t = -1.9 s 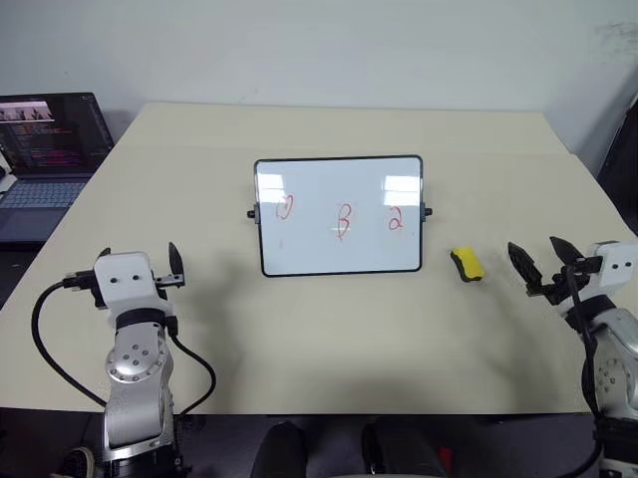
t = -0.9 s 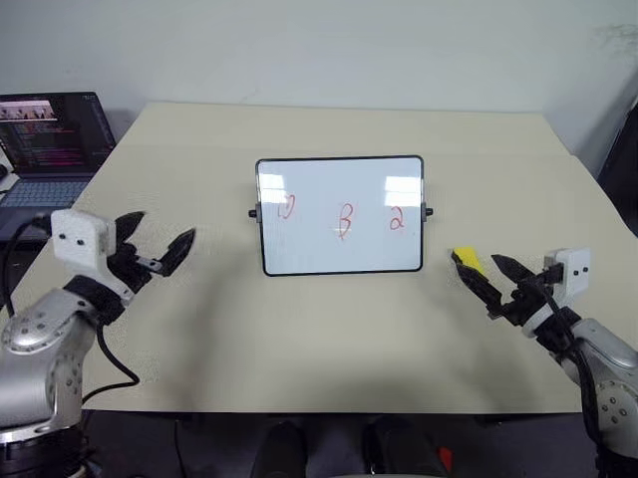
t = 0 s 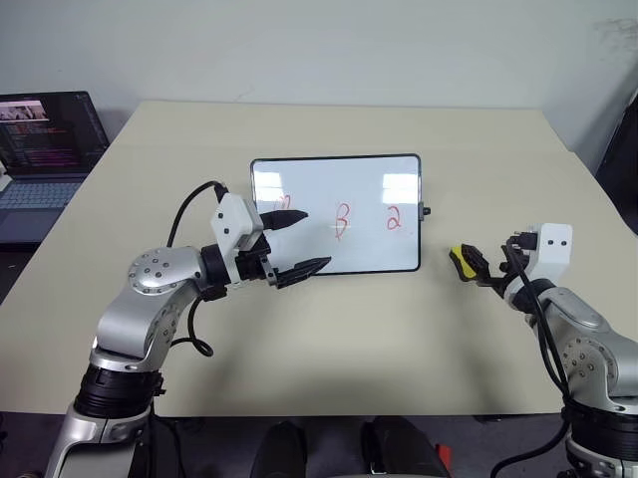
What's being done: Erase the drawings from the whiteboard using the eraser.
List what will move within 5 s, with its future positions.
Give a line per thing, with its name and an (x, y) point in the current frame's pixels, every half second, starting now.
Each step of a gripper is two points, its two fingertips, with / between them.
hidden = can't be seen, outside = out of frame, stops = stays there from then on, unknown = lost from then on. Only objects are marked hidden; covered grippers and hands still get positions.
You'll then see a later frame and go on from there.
yellow and black eraser: (467, 263) (467, 263) (467, 263) (467, 263) (467, 263) (464, 261) (435, 256) (344, 217) (293, 191) (289, 204) hidden
left gripper: (309, 214)/(332, 257) (303, 256)/(320, 299) (309, 259)/(325, 304) (311, 264)/(326, 310) (311, 268)/(326, 314) (310, 267)/(326, 313) (261, 253)/(288, 290) (221, 240)/(255, 270) (210, 238)/(244, 267) (213, 238)/(247, 268) (222, 239)/(255, 269)
right gripper: (462, 244)/(505, 242) (448, 248)/(491, 244) (446, 249)/(487, 244) (450, 251)/(478, 246) (454, 252)/(474, 248) (450, 251)/(470, 246) (416, 249)/(435, 236) (326, 219)/(340, 201) (283, 196)/(294, 180) (282, 211)/(289, 193) (285, 220)/(290, 201)

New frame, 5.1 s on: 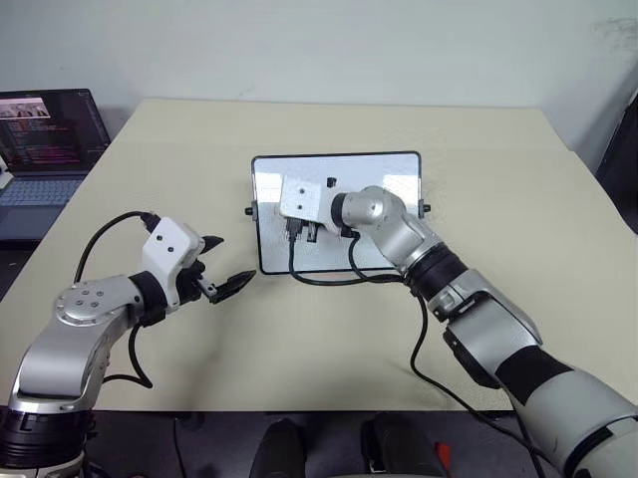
left gripper: (224, 239)/(256, 270) (225, 240)/(257, 271) (229, 242)/(260, 273) (231, 241)/(262, 272) (234, 240)/(264, 270) stops
right gripper: (285, 221)/(290, 202) (284, 221)/(289, 202) (282, 215)/(287, 197) (279, 224)/(283, 205) (272, 217)/(278, 199) (269, 216)/(275, 198) (271, 223)/(274, 204) (274, 228)/(276, 210) (277, 227)/(279, 208) (279, 224)/(281, 205) (278, 216)/(283, 197)

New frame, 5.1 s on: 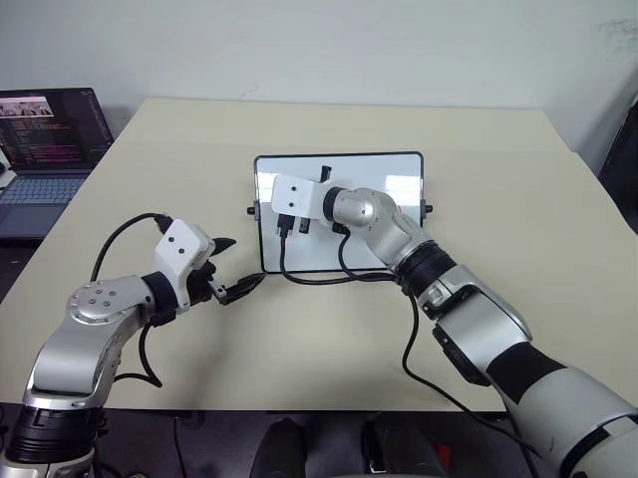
yellow and black eraser: hidden hidden (315, 207) (391, 270) (377, 256) (367, 247) (350, 201) (345, 216) (352, 212) (358, 200) (353, 212)
left gripper: (237, 241)/(267, 273) (241, 240)/(271, 272) (253, 236)/(281, 270) (262, 235)/(287, 270) (254, 235)/(280, 270) (254, 233)/(280, 268) (255, 232)/(281, 268) (254, 235)/(280, 272) (256, 237)/(280, 274) (259, 238)/(283, 274) (261, 238)/(285, 275)
right gripper: (278, 214)/(283, 195) (296, 236)/(298, 217) (294, 212)/(307, 192) (373, 274)/(386, 256) (360, 259)/(373, 241) (351, 250)/(364, 232) (337, 204)/(350, 188) (334, 220)/(346, 203) (340, 216)/(352, 199) (347, 205)/(358, 189) (343, 217)/(353, 201)

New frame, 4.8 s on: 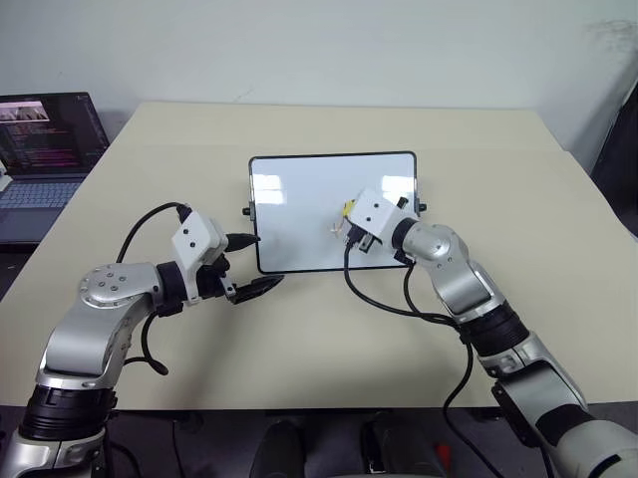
yellow and black eraser: (356, 211) (350, 213) (351, 236) (345, 249) (338, 228) (341, 226) (344, 224) (343, 220) (380, 210) (423, 200) (412, 199)
left gripper: (261, 238)/(285, 275) (261, 239)/(285, 276) (262, 246)/(284, 284) (261, 245)/(283, 283) (257, 248)/(279, 286) (258, 249)/(280, 287) (259, 250)/(282, 288) (261, 248)/(283, 288) (280, 245)/(298, 286) (301, 241)/(315, 284) (305, 226)/(320, 269)
right gripper: (345, 216)/(356, 200) (339, 218)/(350, 201) (342, 243)/(348, 224) (336, 257)/(338, 237) (329, 236)/(332, 216) (332, 234)/(335, 214) (335, 232)/(339, 213) (334, 228)/(338, 209) (370, 215)/(378, 198) (411, 202)/(425, 186) (398, 200)/(414, 187)

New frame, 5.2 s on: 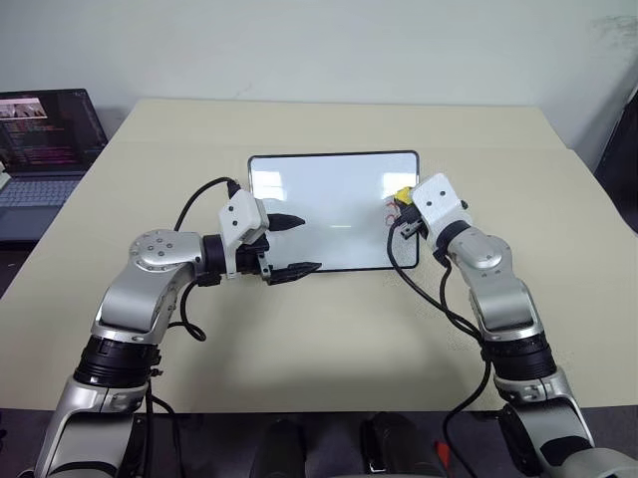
yellow and black eraser: (408, 199) (401, 210) (393, 206) (404, 208) (403, 213) (395, 235) (401, 230) (401, 210) (388, 214) (393, 204) (399, 201)
left gripper: (306, 221)/(322, 264) (304, 227)/(320, 269) (302, 234)/(318, 276) (302, 234)/(318, 276) (302, 236)/(318, 278) (302, 238)/(318, 281) (303, 238)/(319, 281) (302, 238)/(318, 281) (300, 241)/(316, 284) (304, 239)/(319, 282) (308, 238)/(322, 281)
right gripper: (394, 200)/(410, 187) (387, 211)/(403, 198) (379, 207)/(395, 194) (390, 209)/(406, 196) (389, 215)/(405, 201) (381, 237)/(396, 222) (387, 233)/(402, 218) (387, 212)/(403, 198) (375, 217)/(390, 201) (380, 206)/(395, 192) (386, 202)/(401, 188)

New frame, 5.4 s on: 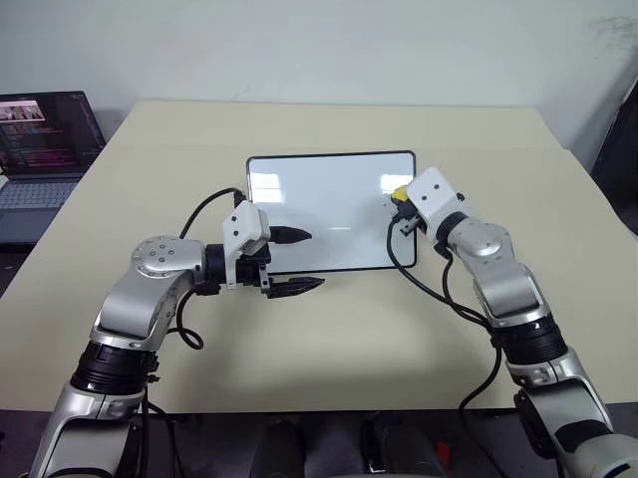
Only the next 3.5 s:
yellow and black eraser: (405, 197) (398, 203) (393, 216) (421, 237) (460, 259) (477, 267) stops
left gripper: (312, 236)/(325, 280) (311, 237)/(325, 281) (310, 238)/(324, 283) (337, 241)/(345, 288) (375, 246)/(375, 298) (393, 251)/(389, 305) (358, 225)/(370, 272) (208, 237)/(256, 248)
right gripper: (391, 198)/(407, 185) (385, 206)/(401, 191) (380, 218)/(395, 203) (407, 234)/(425, 224) (446, 248)/(467, 243) (466, 253)/(489, 251) (451, 231)/(498, 227) (442, 280)/(486, 270)

